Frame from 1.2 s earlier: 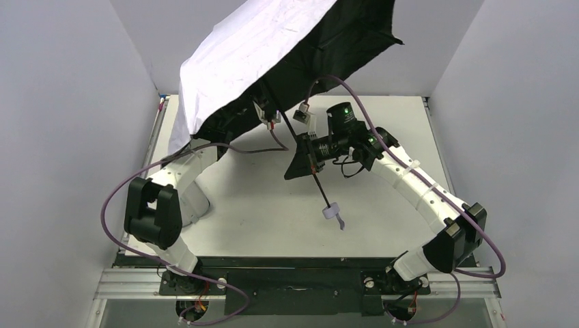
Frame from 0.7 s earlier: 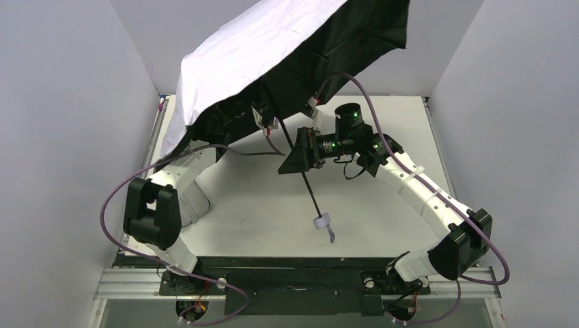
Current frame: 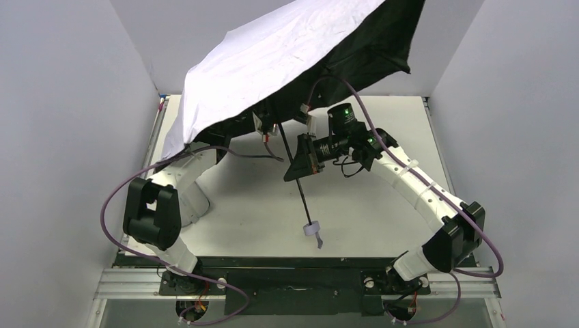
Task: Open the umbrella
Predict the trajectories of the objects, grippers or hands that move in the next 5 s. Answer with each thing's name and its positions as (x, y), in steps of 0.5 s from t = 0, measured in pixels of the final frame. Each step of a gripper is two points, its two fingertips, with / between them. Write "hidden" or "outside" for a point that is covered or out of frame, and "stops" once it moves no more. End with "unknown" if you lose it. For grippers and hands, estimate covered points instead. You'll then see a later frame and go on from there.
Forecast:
lavender umbrella with black lining: (283, 72) (289, 69) (300, 65) (332, 63) (326, 65) (332, 67) (348, 90) (344, 120) (339, 128) stops
robot's left gripper: (271, 65)/(274, 70) (267, 62)/(277, 81) (266, 75)/(276, 97) (278, 89)/(291, 119) (303, 109)/(318, 117) (311, 112)/(318, 110) (324, 124)/(325, 124) (322, 144)/(324, 144) (294, 169)/(307, 172) (262, 196)/(280, 206) (231, 196)/(253, 202)
robot's right gripper: (285, 178)/(286, 178) (300, 144)/(301, 144) (314, 133)/(315, 134) (313, 146)/(314, 146) (302, 148)/(304, 148) (305, 146)/(306, 146) (306, 156)/(326, 149) (325, 186)/(343, 172) (331, 192)/(349, 175) (341, 204)/(356, 182) (359, 211)/(377, 190)

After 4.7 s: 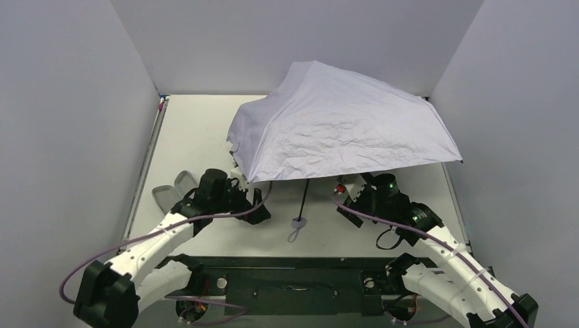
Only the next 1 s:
robot's left gripper: (252, 206)/(270, 215) (209, 186)/(235, 190) (173, 183)/(204, 178)
robot's right gripper: (347, 210)/(361, 188) (368, 205)/(390, 186) (380, 191)/(408, 182)

